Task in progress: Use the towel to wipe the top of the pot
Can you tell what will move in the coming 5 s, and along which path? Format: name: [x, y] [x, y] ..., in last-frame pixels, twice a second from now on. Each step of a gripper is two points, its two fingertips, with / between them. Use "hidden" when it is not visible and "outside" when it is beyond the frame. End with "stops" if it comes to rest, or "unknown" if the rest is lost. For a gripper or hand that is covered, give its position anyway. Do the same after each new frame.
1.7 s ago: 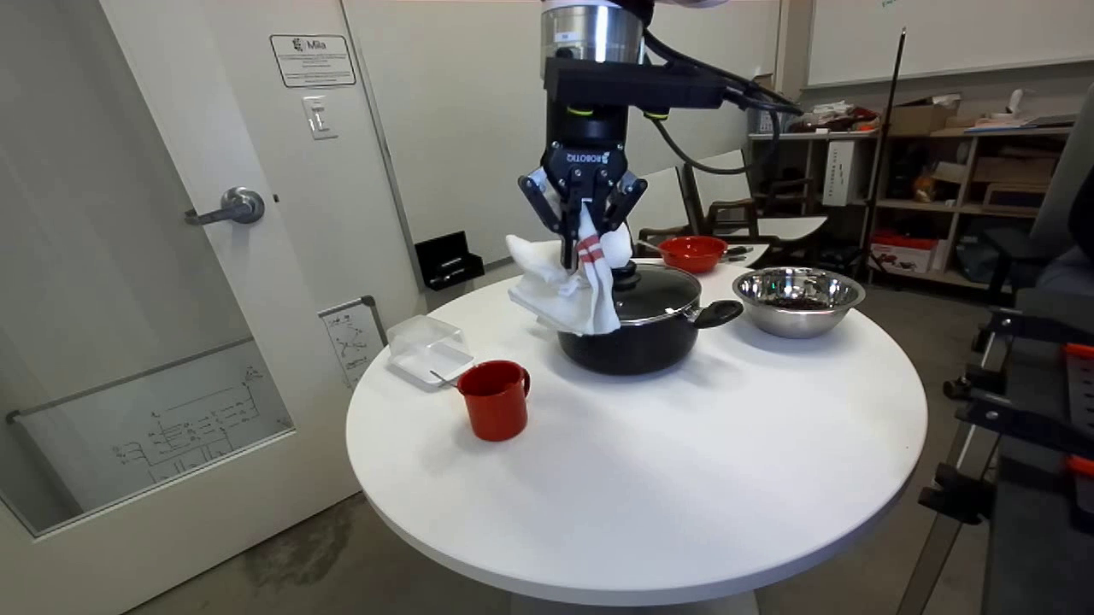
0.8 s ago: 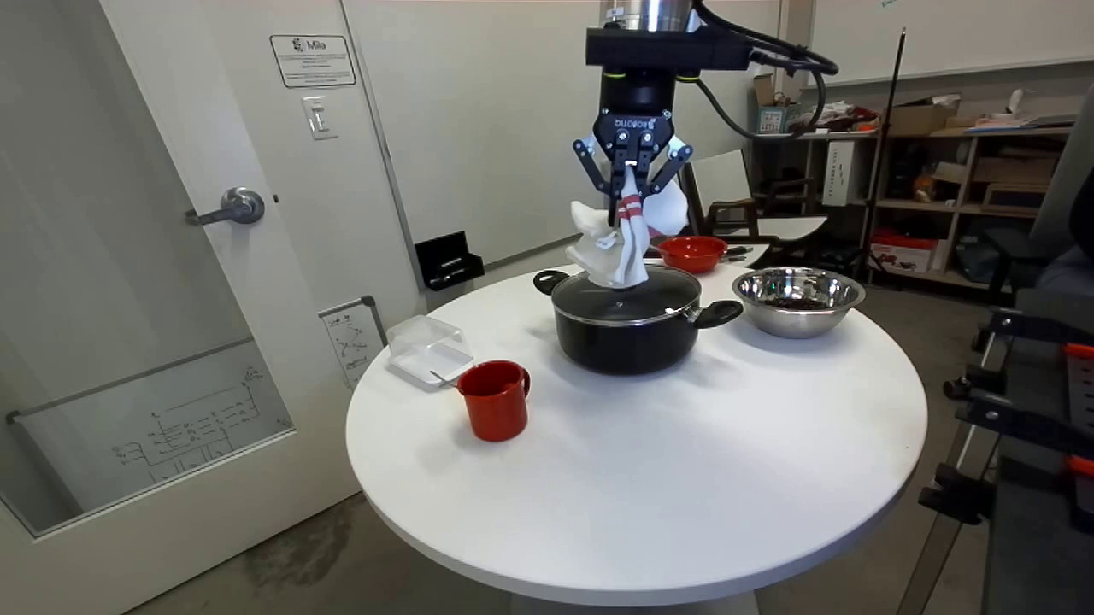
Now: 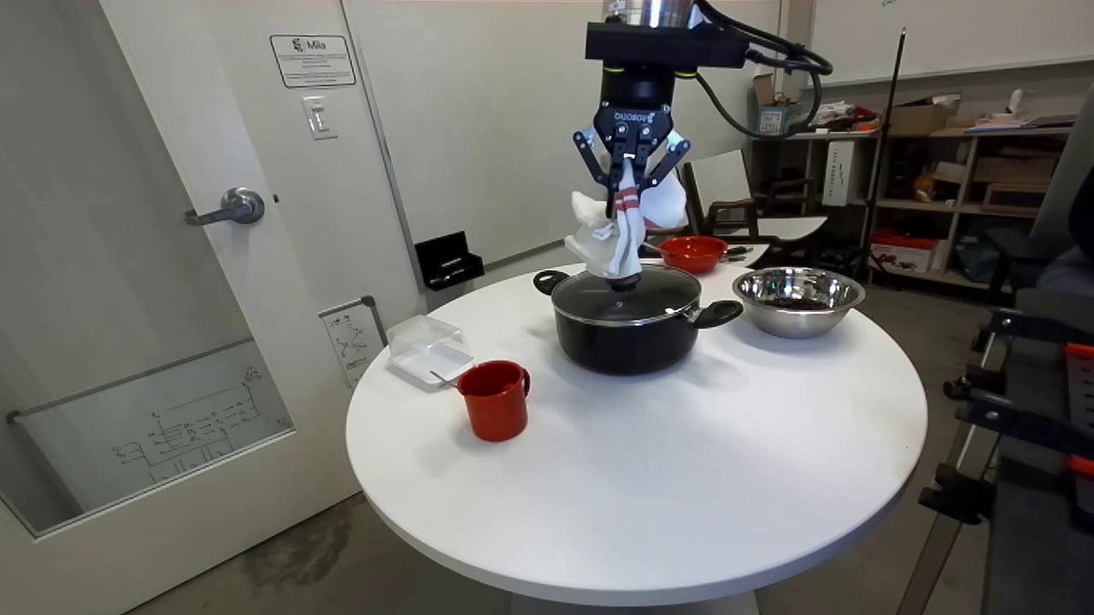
white towel with red stripes: [626, 224] [664, 230] [668, 257] [664, 278] [645, 282] [646, 285] [661, 275] [688, 268] [692, 259] [689, 250] [679, 244]
gripper: [624, 224]/[614, 223] [659, 237]/[649, 237] [660, 263]/[651, 264] [667, 293]/[659, 295] [642, 293]/[633, 294] [645, 298]/[636, 300] [665, 284]/[658, 287] [694, 275]/[686, 278] [693, 267]/[687, 269] [681, 266]/[675, 266] [670, 264]/[664, 264]

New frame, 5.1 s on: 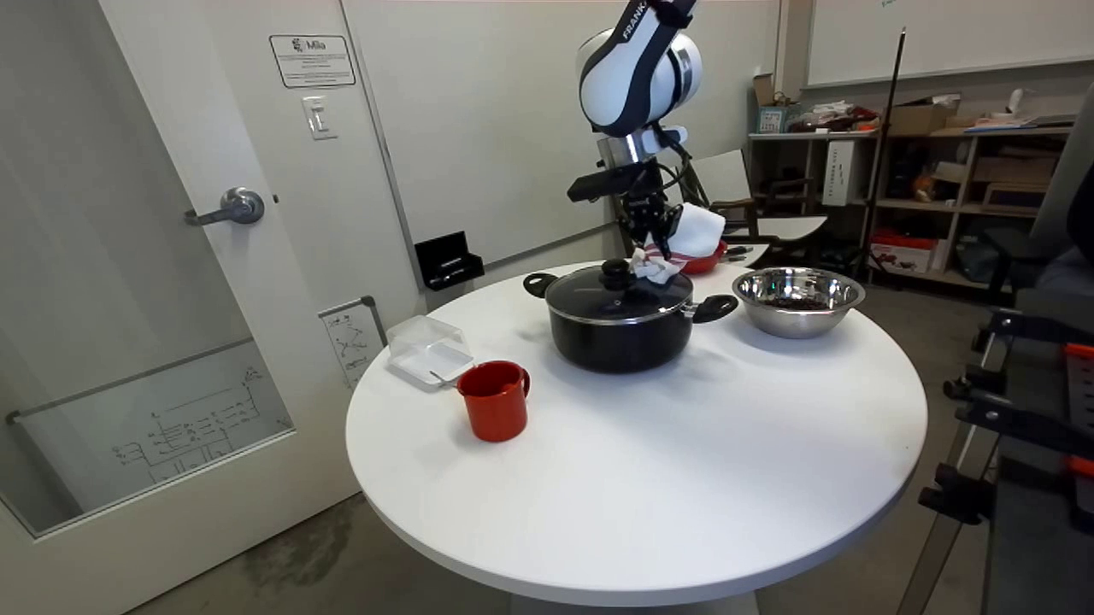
white towel with red stripes: [675, 243] [666, 239] [650, 236] [633, 236] [607, 243] [585, 250] [570, 261] [564, 279] [568, 286] [578, 292] [595, 294]
gripper: [666, 263]/[660, 263] [655, 260]/[650, 260] [632, 257]/[626, 257] [619, 257]/[613, 256] [599, 258]/[593, 257] [575, 267]/[569, 266] [562, 274]/[556, 273] [559, 289]/[552, 289] [566, 292]/[560, 292] [583, 299]/[575, 301] [608, 298]/[601, 300]

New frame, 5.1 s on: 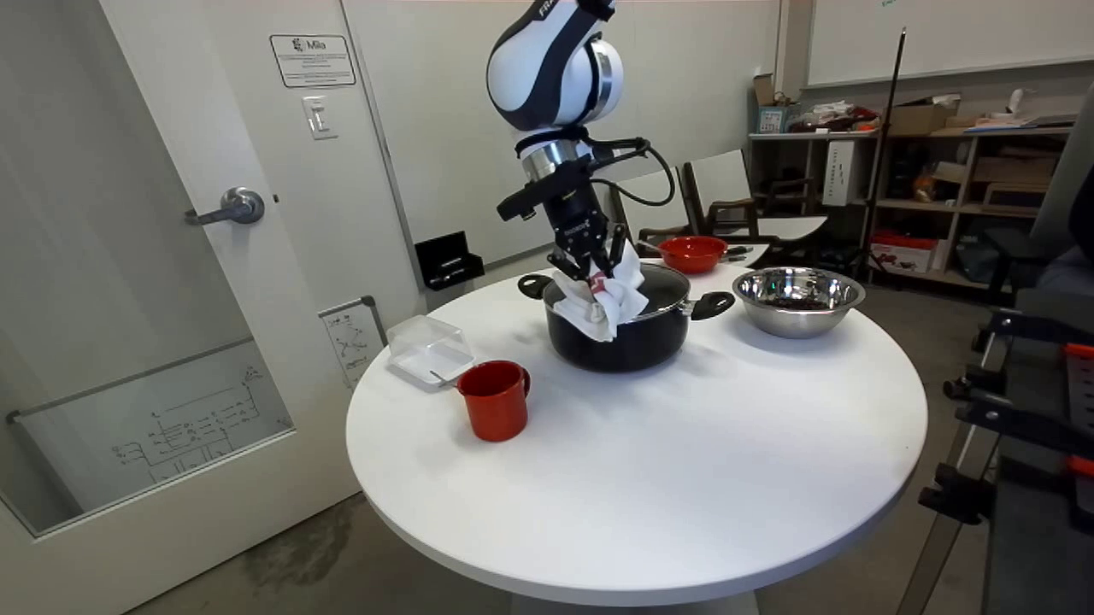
white towel with red stripes: [600, 294] [624, 290] [631, 267] [629, 235] [626, 203] [611, 231] [624, 282] [650, 322] [662, 331] [662, 366] [663, 403]
gripper: [616, 300]/[608, 303] [638, 295]/[631, 298] [660, 293]/[653, 296] [676, 269]/[669, 272] [641, 204]/[633, 207] [614, 230]/[606, 231] [627, 275]/[617, 275] [660, 311]/[650, 314] [670, 317]/[660, 320] [671, 327]/[661, 331] [668, 389]/[659, 393]

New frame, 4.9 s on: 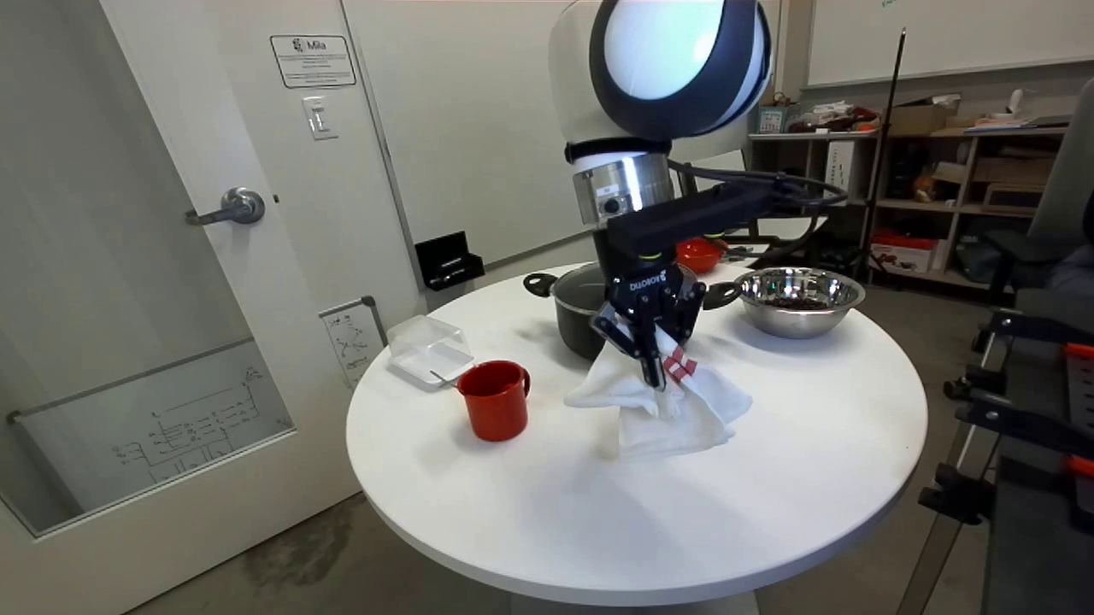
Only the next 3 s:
white towel with red stripes: [662, 396] [672, 437] [671, 445] [669, 454] stops
gripper: [669, 382]/[659, 386] [678, 418]/[669, 423] [676, 428]/[667, 432] [680, 440]/[669, 445] [714, 414]/[669, 441] [734, 309]/[663, 347] [679, 191]/[593, 198]

